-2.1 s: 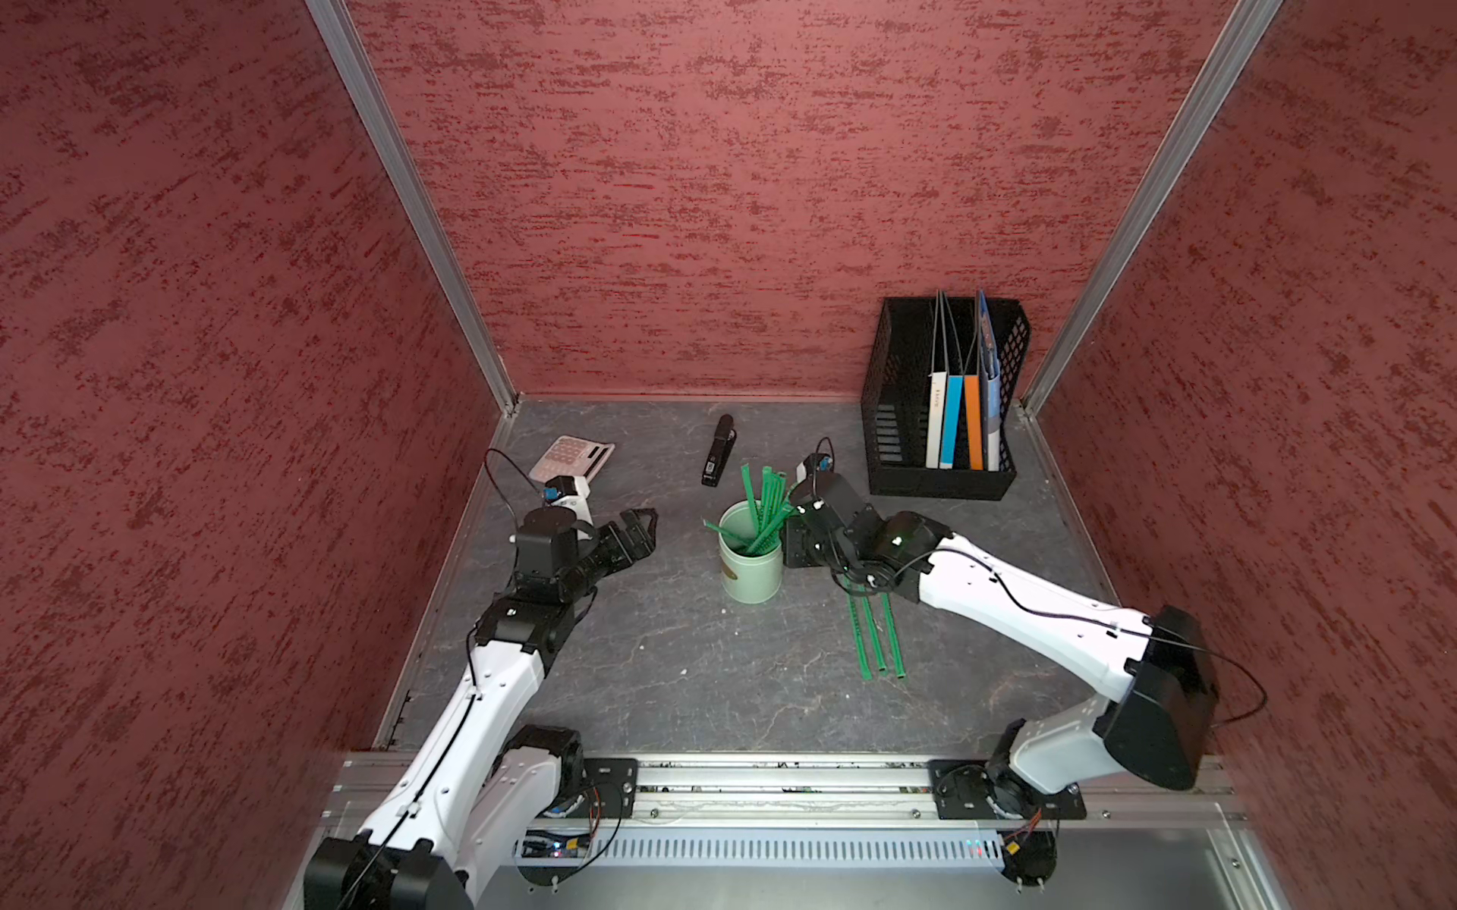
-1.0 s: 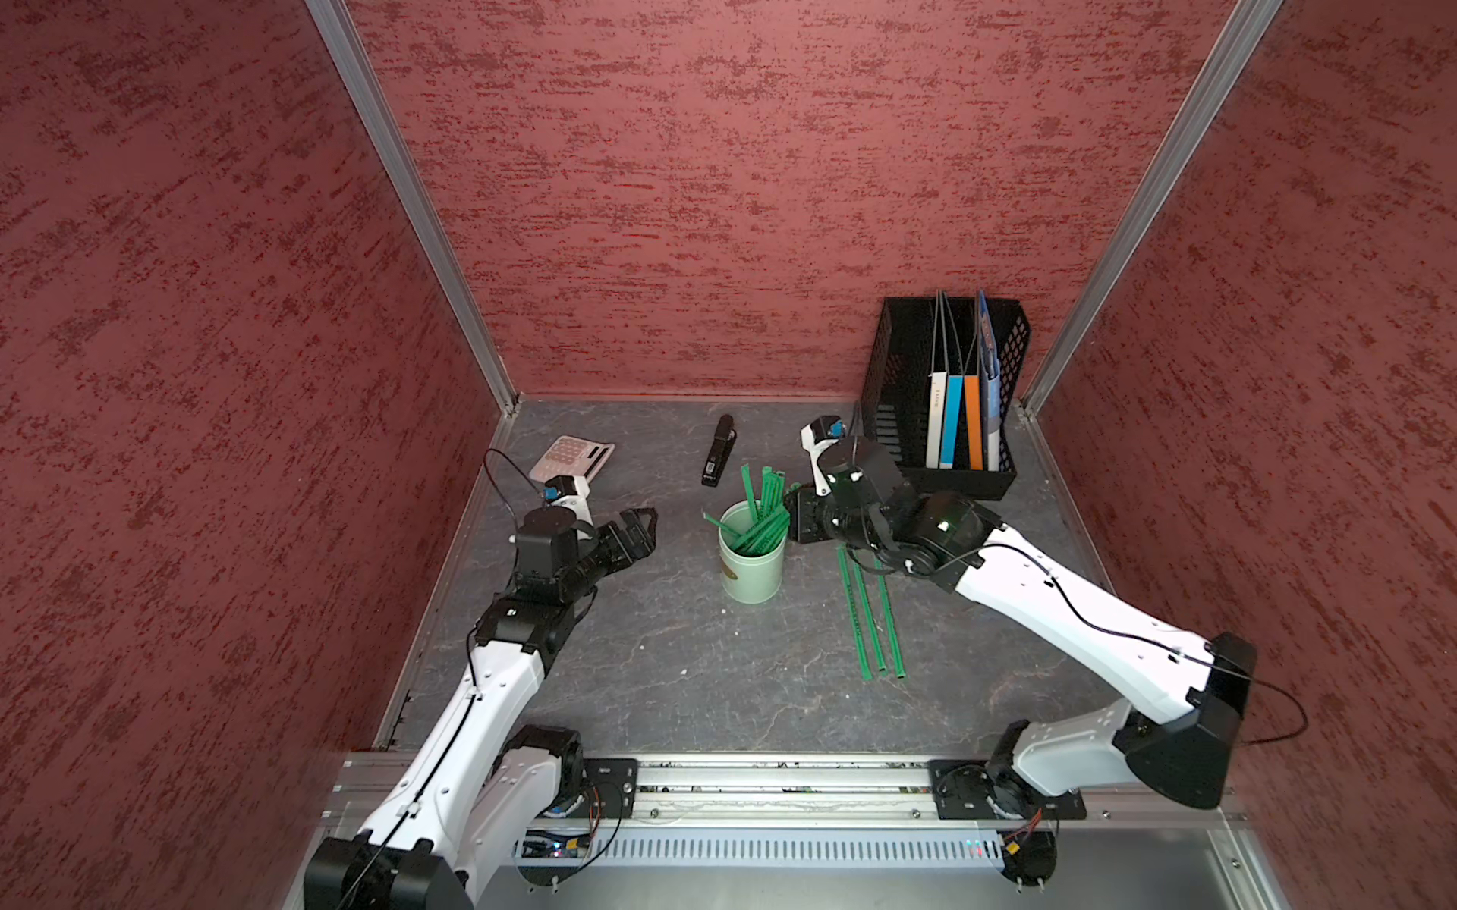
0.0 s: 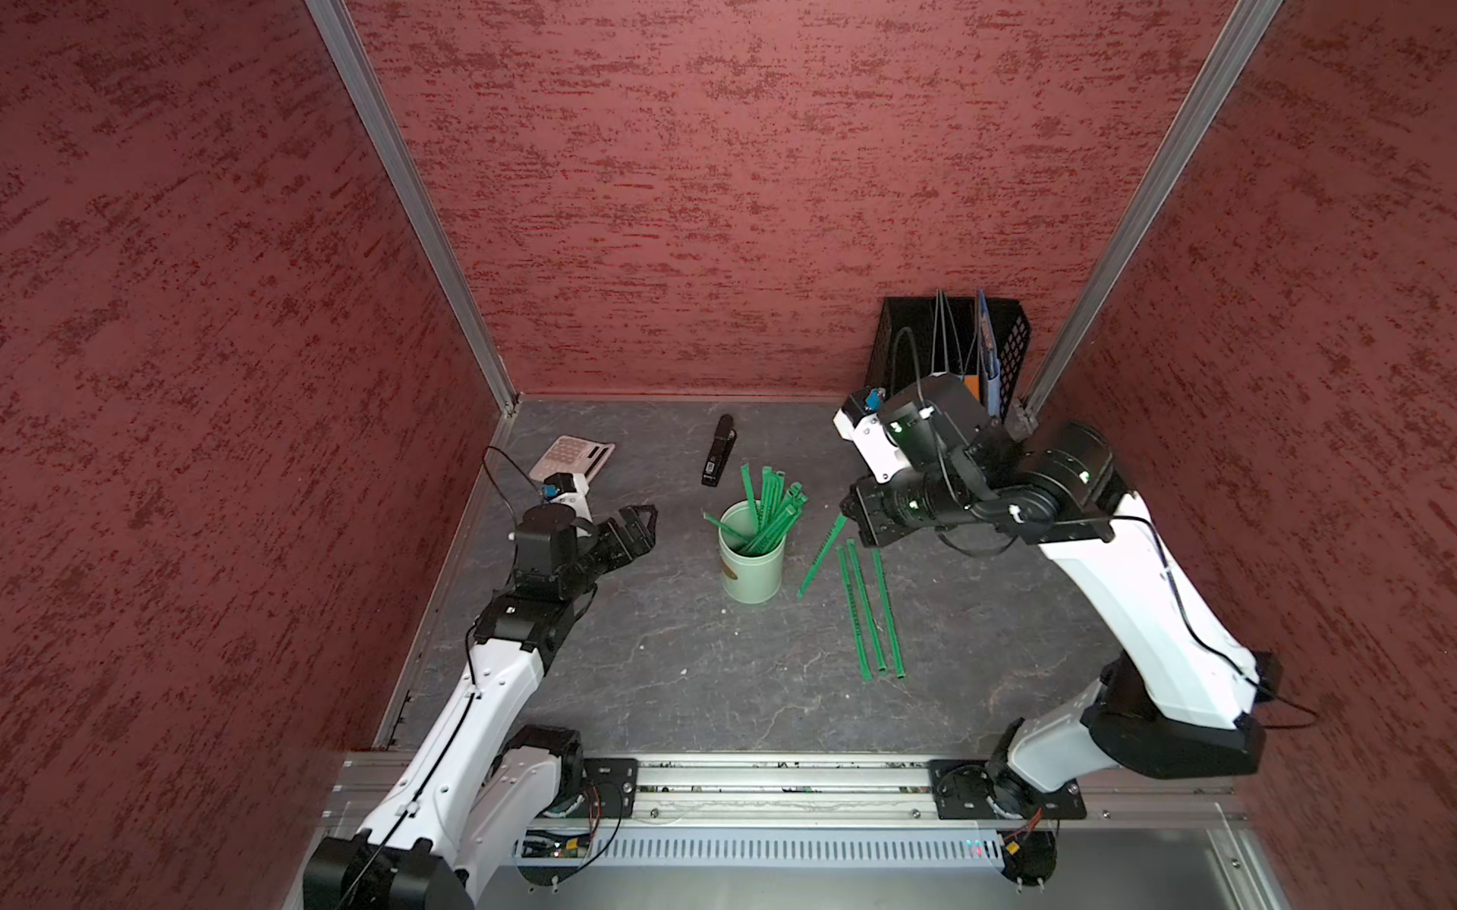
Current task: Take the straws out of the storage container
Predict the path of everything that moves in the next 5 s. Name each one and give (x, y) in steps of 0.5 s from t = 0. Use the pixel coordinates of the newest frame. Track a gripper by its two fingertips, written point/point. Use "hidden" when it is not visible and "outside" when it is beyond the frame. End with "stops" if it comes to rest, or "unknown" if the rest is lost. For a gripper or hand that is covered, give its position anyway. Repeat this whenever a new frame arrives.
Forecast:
green wrapped straw: (826, 548) (857, 598) (855, 616) (846, 620) stops
right gripper: (845, 514)/(842, 505) (863, 553)/(859, 549) (858, 563)/(853, 561) (847, 559)/(841, 559) (840, 553)/(833, 553) (842, 546)/(829, 546) (842, 546)/(829, 539) (790, 552)/(777, 536) (724, 551)/(708, 532) (717, 548)/(701, 530) (708, 539)/(699, 530)

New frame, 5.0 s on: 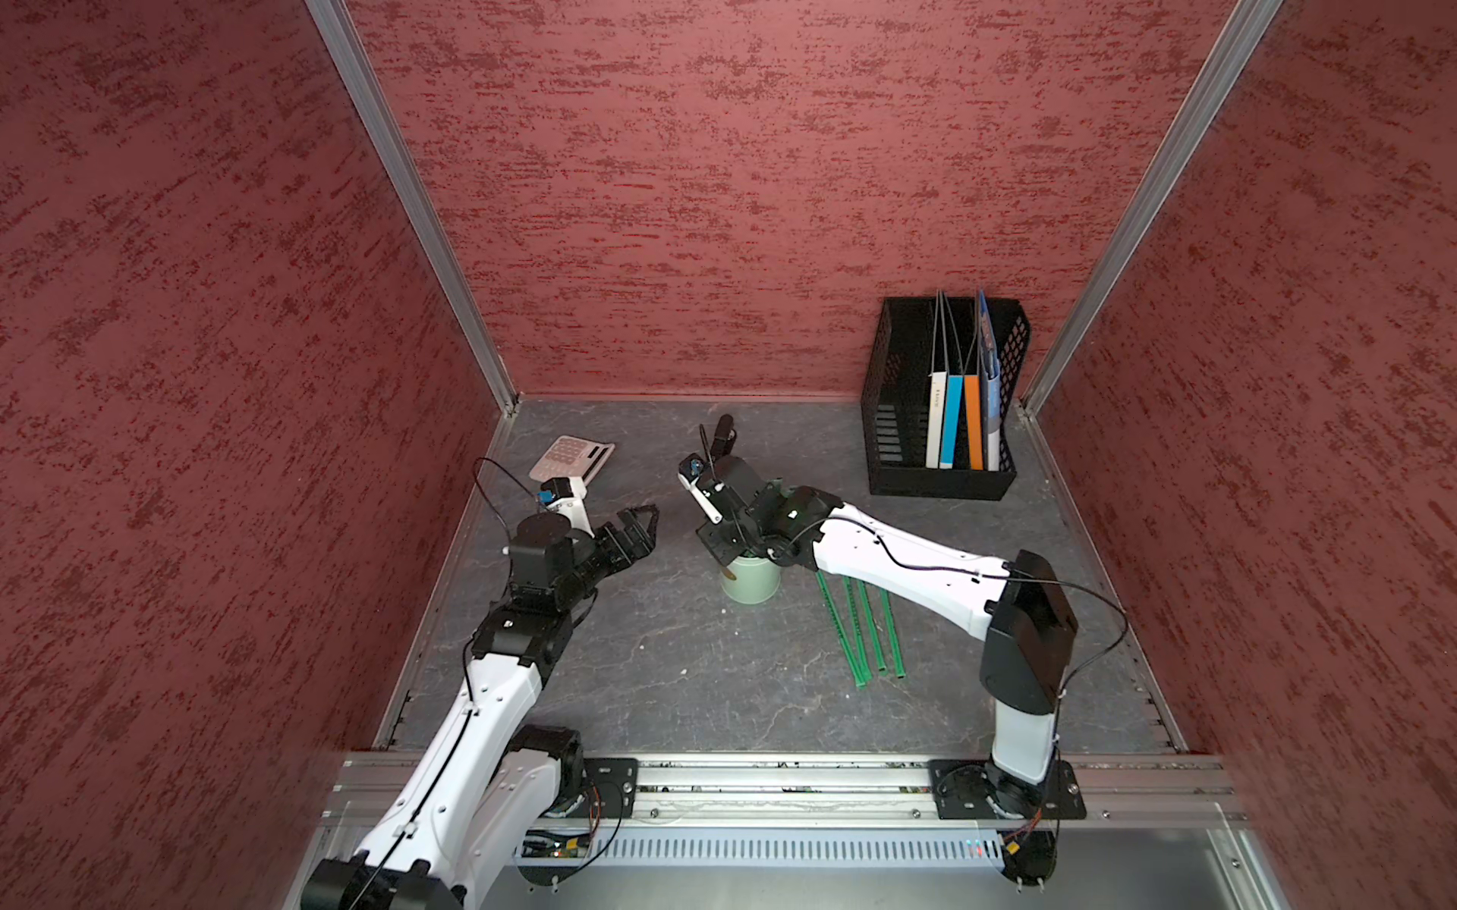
green wrapped straw: hidden (740, 537) (751, 514) (780, 465) (874, 433) (931, 548) (931, 604) (915, 614) stops
right gripper: (708, 539)/(699, 530) (715, 521)/(708, 514) (740, 489)/(735, 482) (784, 434)/(776, 429) (880, 409)/(871, 409) (929, 498)/(923, 498) (931, 545)/(924, 545) (911, 555)/(904, 555) (913, 560)/(904, 560) (911, 553)/(895, 553) (903, 543)/(885, 541)

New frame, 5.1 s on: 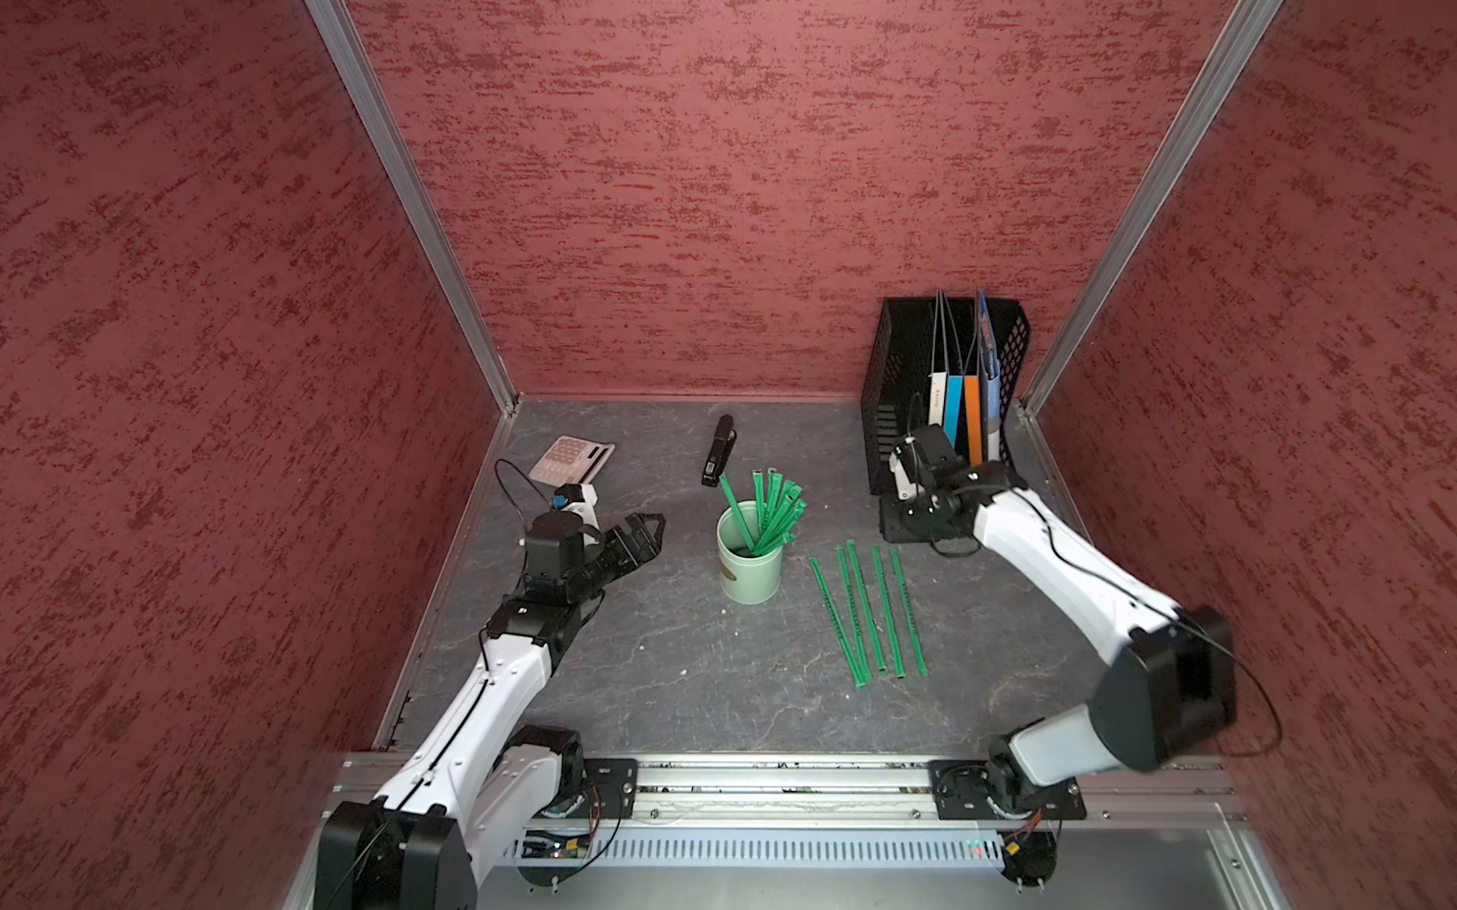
green wrapped straw: (765, 521) (765, 521) (765, 521) (765, 521) (762, 522) (758, 523) (749, 515) (745, 503) (762, 485) (795, 460) (870, 439)
left gripper: (665, 516)/(660, 551) (681, 500)/(672, 535) (710, 489)/(694, 523) (662, 496)/(656, 532) (652, 498)/(645, 534) stops
right gripper: (902, 541)/(883, 539) (824, 532)/(811, 510) (801, 494)/(788, 473) (733, 519)/(717, 500) (730, 517)/(715, 500) (728, 514)/(715, 500) (729, 493)/(722, 486) (733, 473)/(727, 467) (759, 453)/(752, 447) (804, 428)/(797, 423) (874, 425)/(867, 425)

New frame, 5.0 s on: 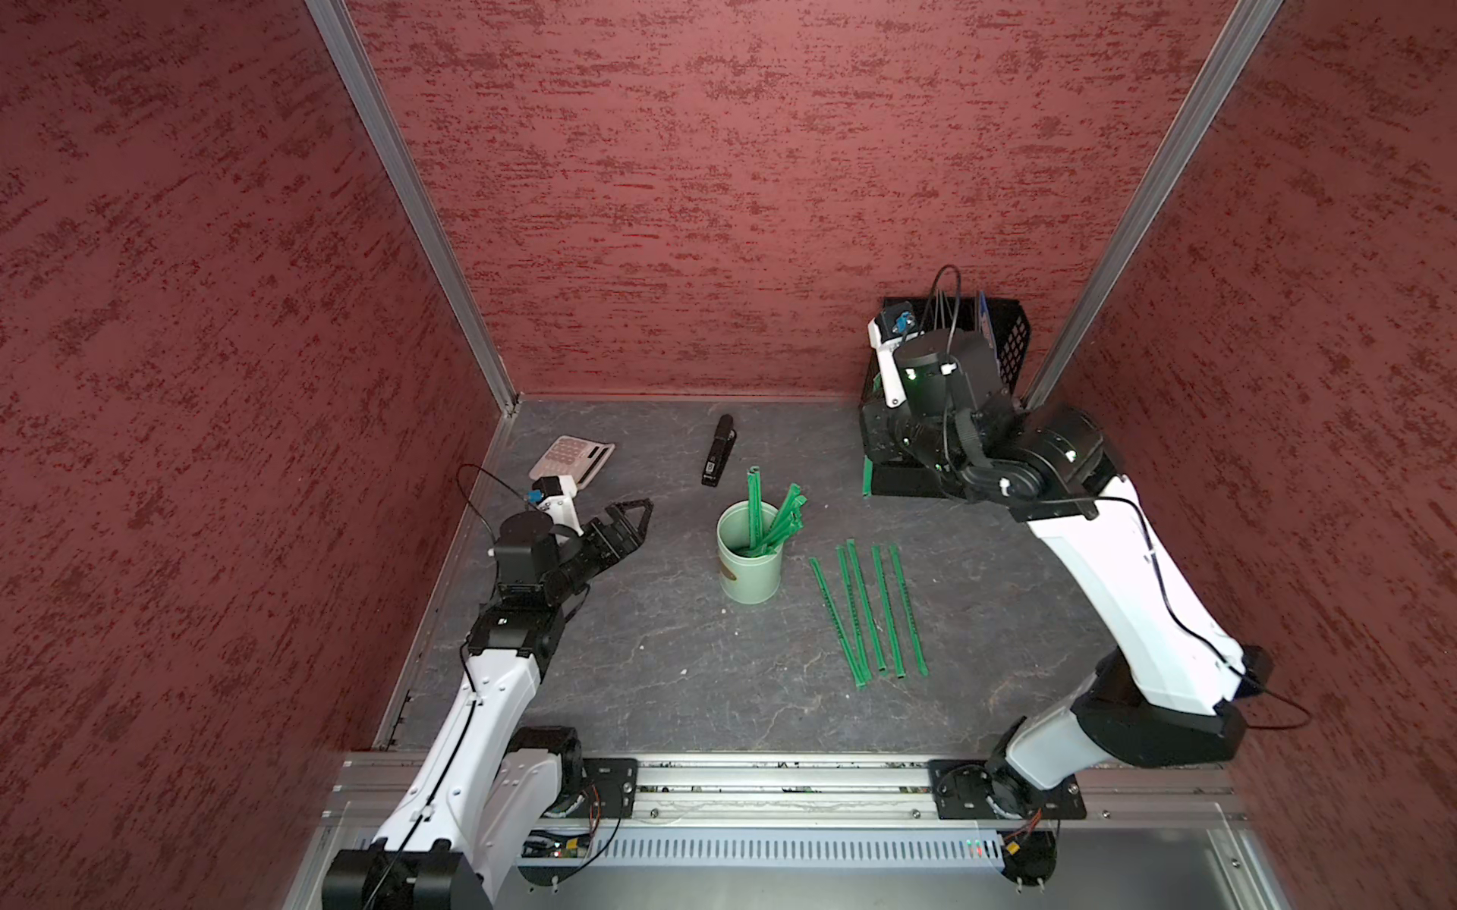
green wrapped straw: (870, 439) (935, 528) (945, 577) (943, 606) (938, 614) stops
right gripper: (874, 425)/(867, 425) (935, 484)/(929, 484) (942, 518)/(935, 518) (937, 545)/(930, 545) (933, 555)/(927, 555) (932, 557)/(923, 557) (934, 551)/(919, 551) (910, 550)/(893, 542) (831, 541)/(817, 518) (768, 504)/(754, 482) (745, 514)/(729, 501)

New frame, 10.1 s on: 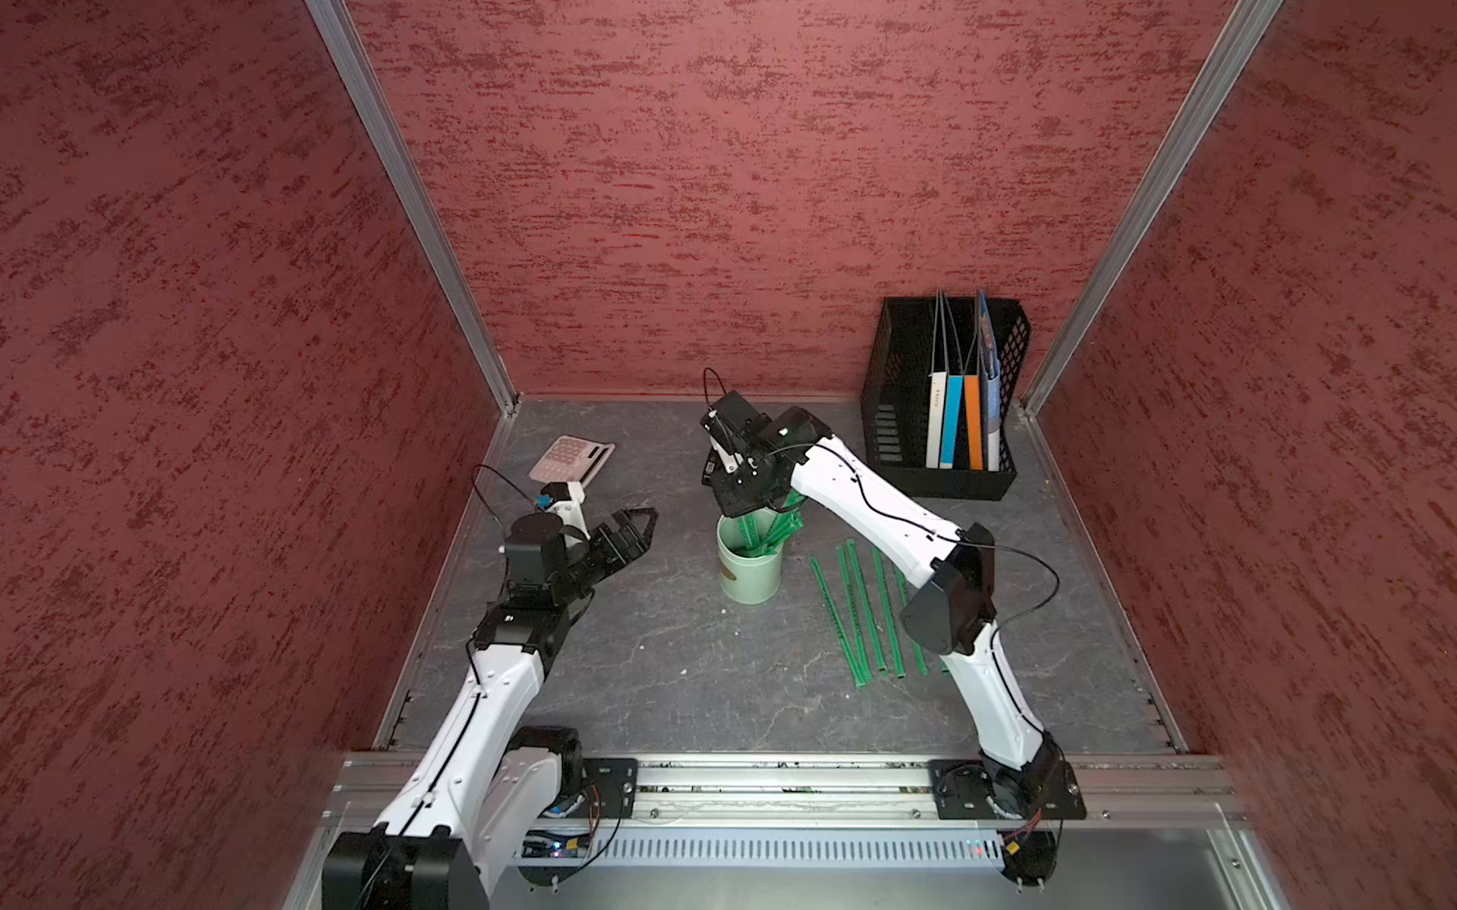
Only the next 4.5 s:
green wrapped straw: (756, 521) (753, 518) (747, 510) (763, 490) (795, 466) (843, 446) (909, 485) (956, 572) (961, 612) (958, 619)
right gripper: (735, 512)/(726, 505) (737, 506)/(730, 500) (742, 491)/(735, 487) (763, 470)/(756, 466) (800, 447)/(794, 442) (850, 430)/(843, 427) (911, 463)/(903, 463) (952, 527)/(943, 527) (954, 557)/(945, 557) (952, 564)/(943, 564)

